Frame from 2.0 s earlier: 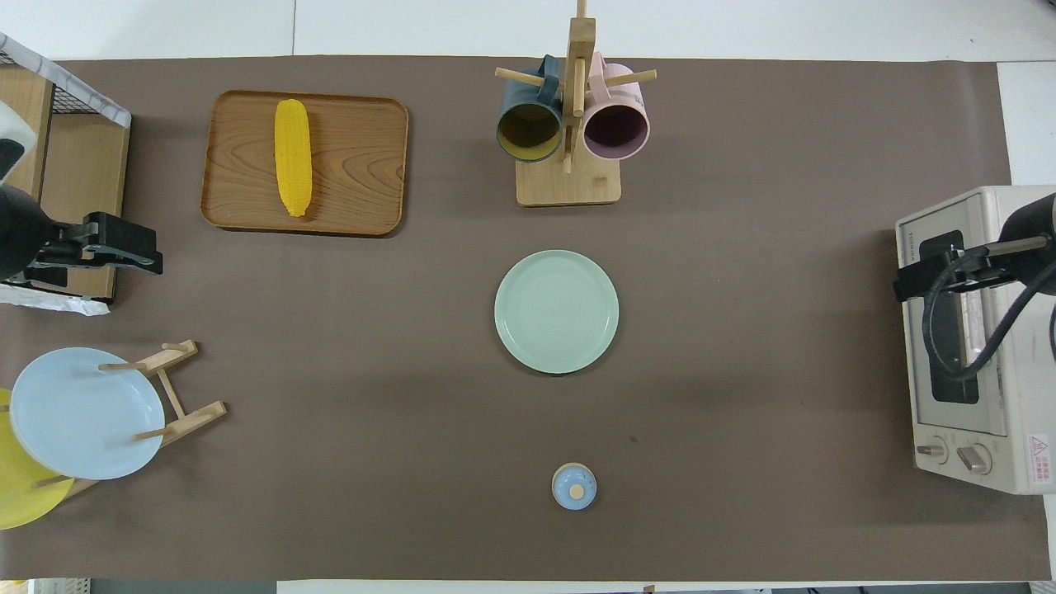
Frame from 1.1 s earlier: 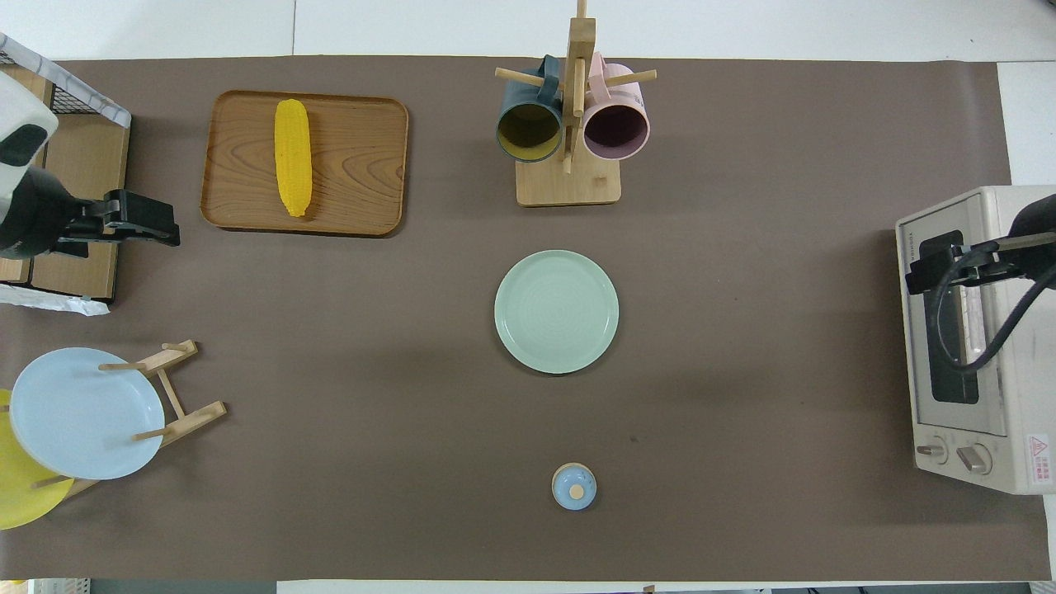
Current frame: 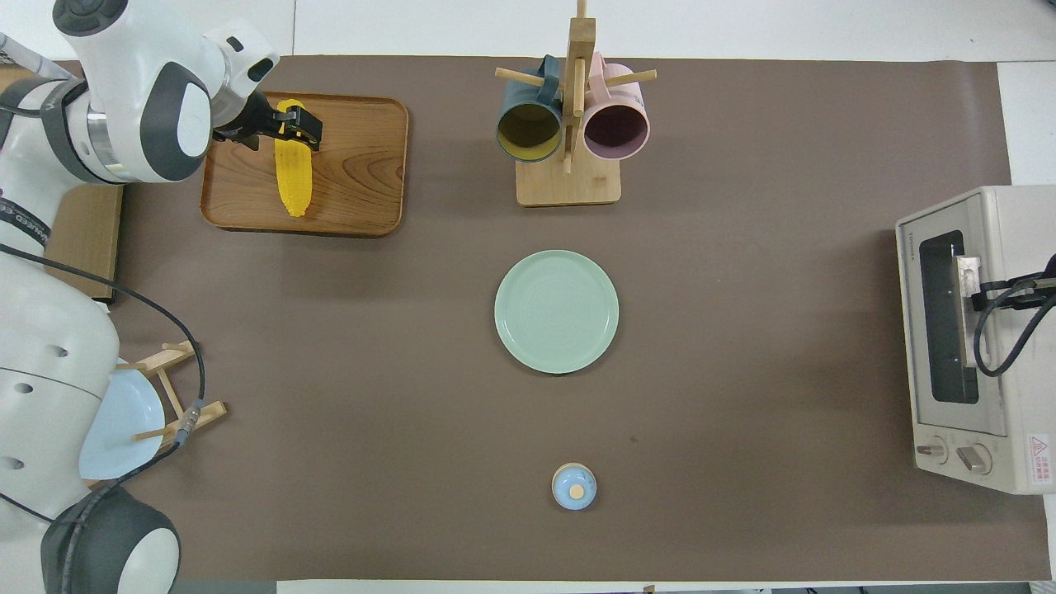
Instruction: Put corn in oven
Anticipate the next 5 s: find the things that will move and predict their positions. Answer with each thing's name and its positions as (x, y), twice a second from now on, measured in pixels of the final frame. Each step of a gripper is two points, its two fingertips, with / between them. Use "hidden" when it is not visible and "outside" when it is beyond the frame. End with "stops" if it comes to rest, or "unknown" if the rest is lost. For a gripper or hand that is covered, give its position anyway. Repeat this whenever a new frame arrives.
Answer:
yellow corn cob: (294, 157) (294, 157) (294, 157) (295, 157) (440, 282) (512, 328) (545, 326) (551, 315) (550, 312) (549, 312) hidden
toaster oven door with glass window: (950, 314) (950, 314) (939, 315) (913, 317) (867, 322) (862, 322) stops
robot's left gripper: (311, 141)/(255, 141) (320, 142)/(268, 140) (311, 142)/(279, 140) (322, 145)/(285, 146) (462, 257)/(423, 260) (547, 312)/(511, 313) (568, 290)/(534, 293) (564, 285)/(530, 288) (522, 249)/(462, 258) (424, 206)/(357, 220) (303, 179)/(231, 193)
robot's right gripper: (981, 303)/(981, 303) (973, 304)/(972, 304) (928, 305)/(927, 305) (864, 307)/(863, 307) (809, 304)/(808, 304) (797, 307)/(796, 307) (789, 308)/(785, 308) (821, 285)/(770, 288) (831, 279)/(767, 285) (754, 286)/(689, 294) (617, 307)/(548, 311)

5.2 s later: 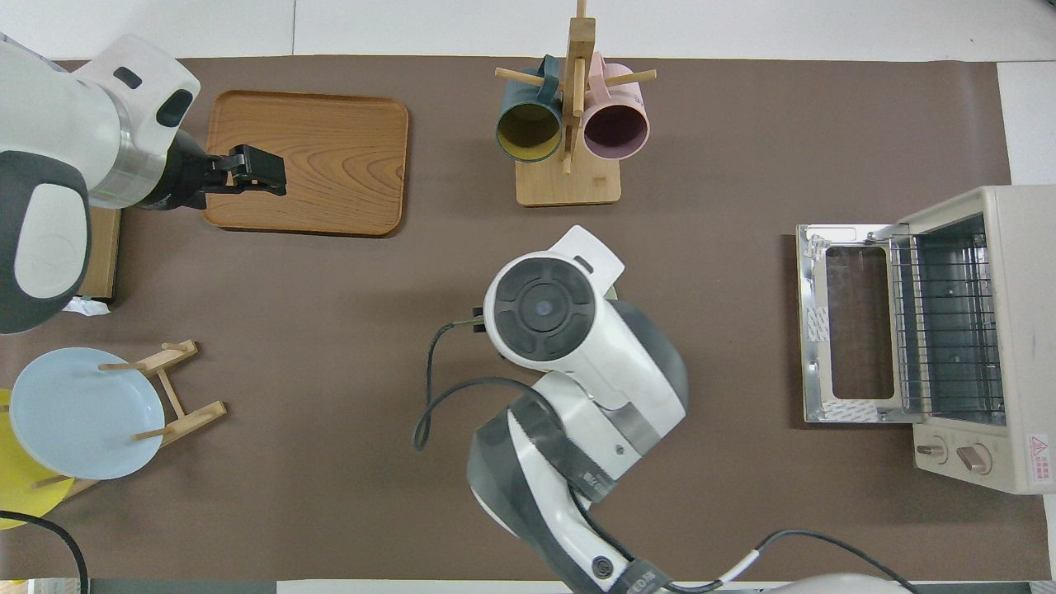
yellow corn cob: hidden hidden (549, 312) (552, 312) (612, 313) (719, 318) (800, 343) hidden hidden hidden hidden
light green plate: hidden hidden (556, 310) (556, 310) (592, 310) (709, 322) (795, 353) hidden hidden hidden hidden
robot's left gripper: (276, 182)/(202, 196) (224, 207)/(142, 220) (197, 226)/(110, 241) (177, 236)/(90, 246) (178, 241)/(92, 249) (173, 258)/(85, 266) (180, 267)/(93, 272) stops
robot's right gripper: (571, 316)/(504, 320) (523, 316)/(464, 322) (512, 325)/(480, 328) (504, 324)/(501, 325) (530, 315)/(528, 316) (650, 317)/(648, 317) (743, 347)/(741, 347) (840, 324)/(838, 324) (868, 322)/(866, 322) (898, 323)/(896, 323) (901, 332)/(867, 335)

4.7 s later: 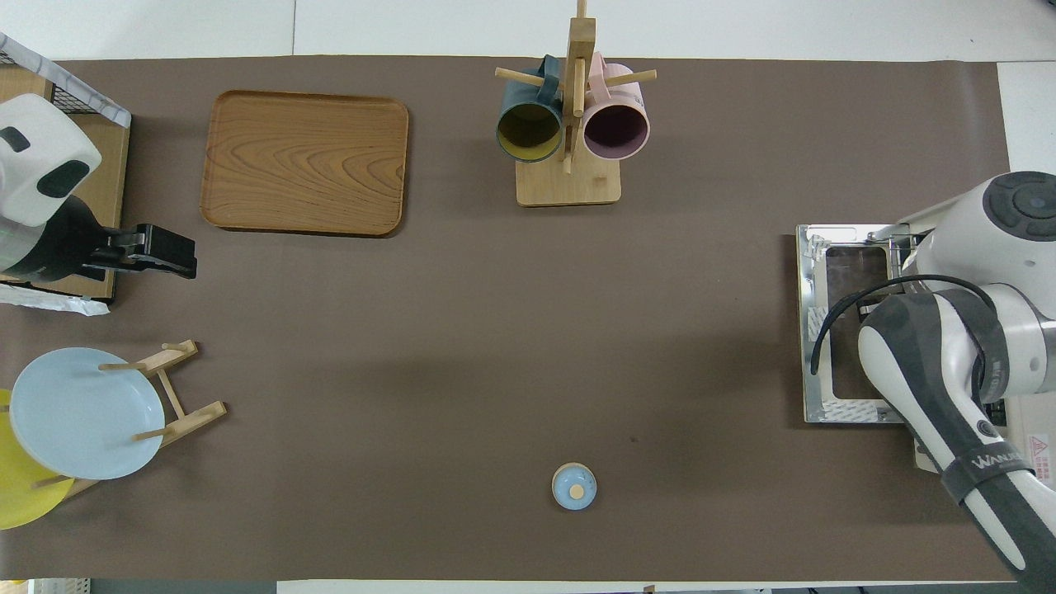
toaster oven door with glass window: (855, 323) (855, 323) (855, 323) (855, 323) (855, 323) (855, 323) (862, 321) hidden hidden (950, 314) (950, 314)
robot's right gripper: (900, 328)/(887, 329) (884, 329)/(852, 332) (801, 334)/(800, 334) (764, 362)/(763, 362) (773, 375)/(773, 375) (781, 374)/(781, 374) (799, 372)/(799, 372) (863, 345)/(863, 345) (942, 336)/(941, 336) (983, 327)/(982, 327) (975, 300)/(958, 304)

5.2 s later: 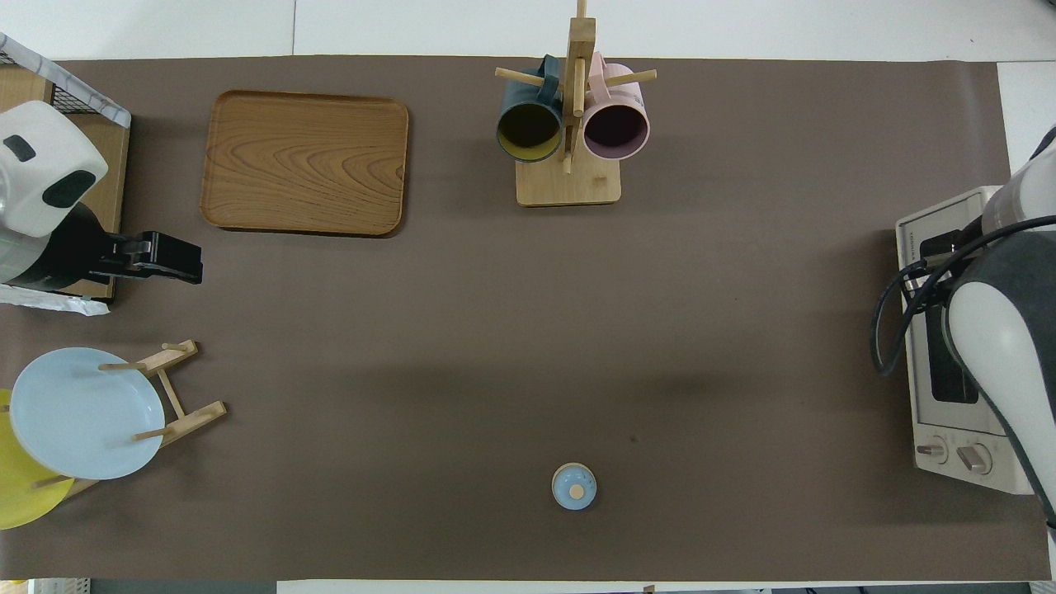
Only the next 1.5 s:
robot's right gripper: (949, 298)/(919, 304) (949, 279)/(870, 294) (959, 273)/(874, 288) (953, 271)/(866, 283)

